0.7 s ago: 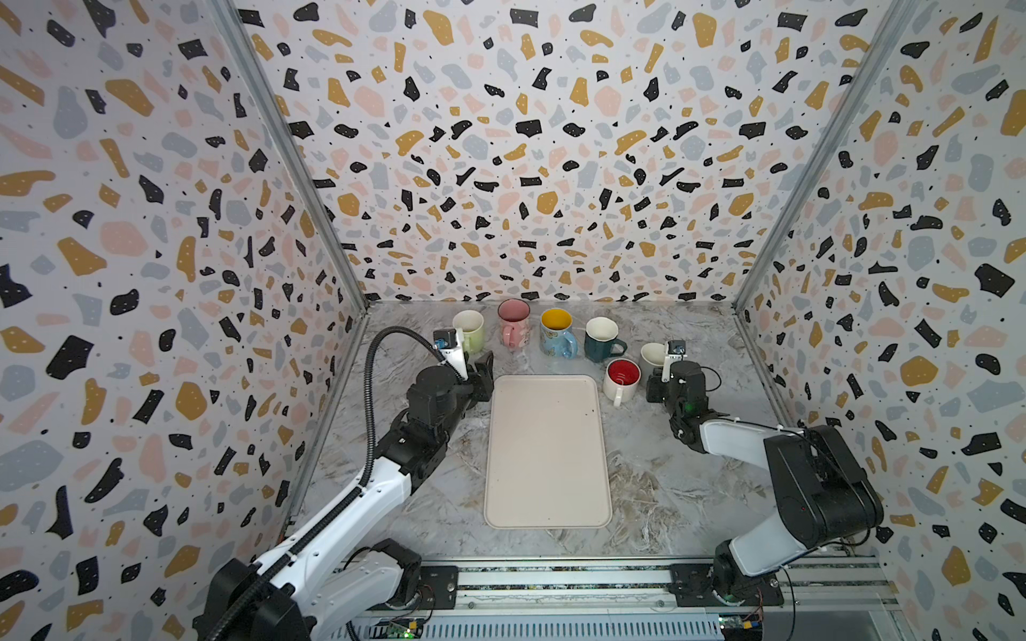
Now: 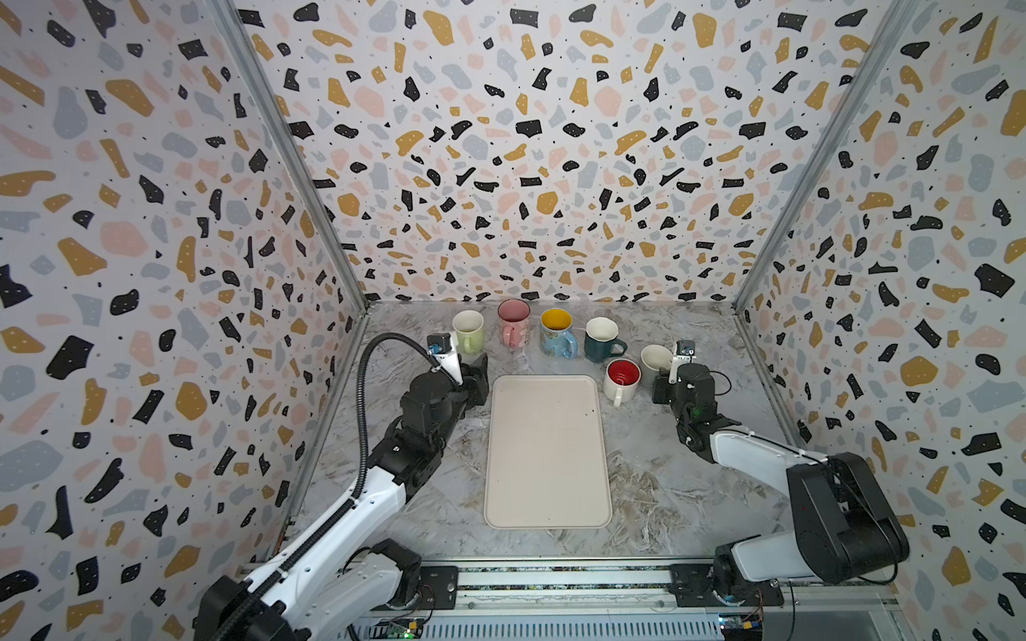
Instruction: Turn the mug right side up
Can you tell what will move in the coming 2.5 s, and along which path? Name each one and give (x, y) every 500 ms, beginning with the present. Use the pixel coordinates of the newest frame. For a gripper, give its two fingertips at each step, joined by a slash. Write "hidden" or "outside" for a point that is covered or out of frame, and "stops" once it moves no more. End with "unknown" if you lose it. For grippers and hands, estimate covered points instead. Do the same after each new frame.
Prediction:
left gripper: (446, 364)/(486, 362) (406, 383)/(452, 383) (390, 409)/(426, 399) (379, 410)/(418, 402) (386, 406)/(431, 401) (385, 401)/(431, 396)
right gripper: (659, 372)/(691, 372) (661, 375)/(699, 375) (667, 385)/(707, 385) (670, 393)/(714, 393) stops

